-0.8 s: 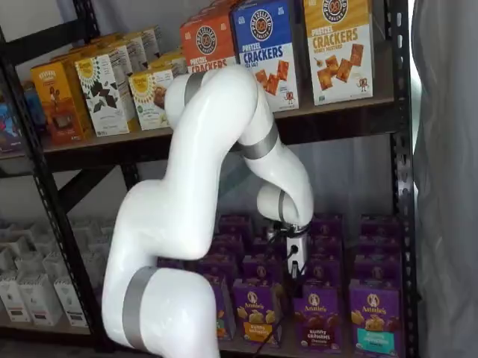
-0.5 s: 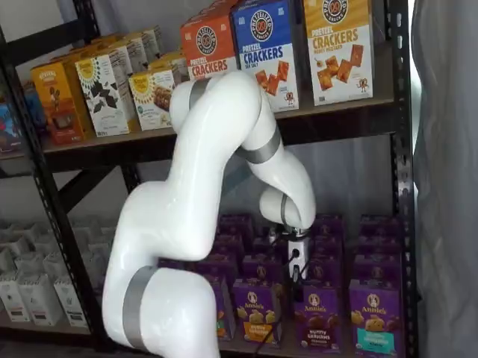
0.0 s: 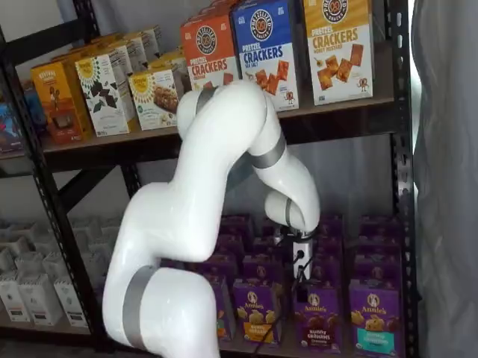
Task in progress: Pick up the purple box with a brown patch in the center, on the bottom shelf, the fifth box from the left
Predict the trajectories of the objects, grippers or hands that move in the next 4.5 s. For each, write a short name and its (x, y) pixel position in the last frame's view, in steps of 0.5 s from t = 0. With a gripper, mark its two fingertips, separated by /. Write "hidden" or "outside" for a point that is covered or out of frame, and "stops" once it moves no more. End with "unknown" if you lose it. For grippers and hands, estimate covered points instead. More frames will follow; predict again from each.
purple Annie's box with brown patch: (317, 318) (317, 318) (317, 318) (317, 318) (317, 318) (317, 317) (317, 316) (316, 318) (313, 321) (307, 321)
gripper: (302, 298)/(305, 274) (305, 299)/(308, 276) (310, 304)/(312, 281) (309, 307)/(312, 283) (309, 305)/(311, 287) (309, 304)/(311, 288) (309, 303)/(310, 290) (308, 304)/(309, 293) (304, 306)/(305, 295) (299, 305)/(301, 294)

